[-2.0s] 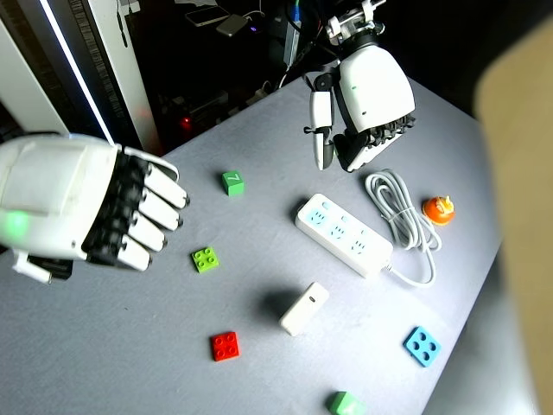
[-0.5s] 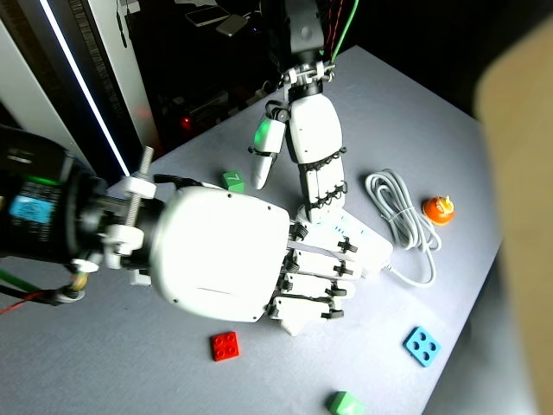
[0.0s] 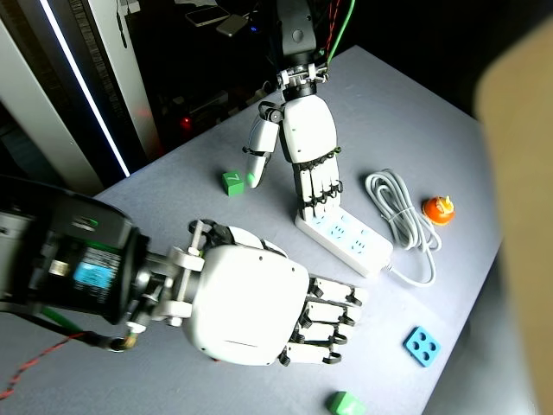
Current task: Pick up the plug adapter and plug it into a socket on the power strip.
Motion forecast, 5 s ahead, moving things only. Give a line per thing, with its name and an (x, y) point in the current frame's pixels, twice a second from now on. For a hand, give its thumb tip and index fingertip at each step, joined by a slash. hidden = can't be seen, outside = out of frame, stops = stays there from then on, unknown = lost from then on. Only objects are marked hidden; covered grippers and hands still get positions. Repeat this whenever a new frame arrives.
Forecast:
white plug adapter: hidden hidden (304, 309) (304, 309) (304, 309) (304, 309) (304, 310) hidden hidden hidden (359, 245)
left robot hand: (289, 265)/(366, 297) (302, 276)/(366, 306) (302, 287)/(359, 317) (306, 288)/(359, 317) (309, 289)/(357, 316) (309, 290)/(356, 318) (305, 294)/(341, 315) (298, 298)/(324, 313) (311, 284)/(335, 298) (346, 246)/(367, 257) (359, 231)/(391, 238)

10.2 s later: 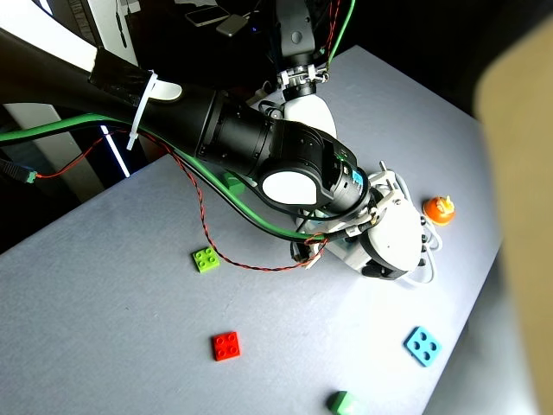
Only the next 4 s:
left robot hand: (359, 232)/(387, 239) (356, 229)/(395, 237) (353, 227)/(402, 236) (354, 225)/(418, 237) (366, 221)/(444, 235) (376, 217)/(455, 234) (343, 204)/(416, 233) (304, 191)/(348, 223) (265, 190)/(308, 217)
right robot hand: (252, 186)/(308, 219) (253, 186)/(308, 219) (254, 186)/(309, 219) (255, 185)/(309, 219) (257, 185)/(311, 218) (266, 183)/(319, 216) (288, 179)/(340, 207) (303, 178)/(335, 199) (332, 173)/(357, 176)

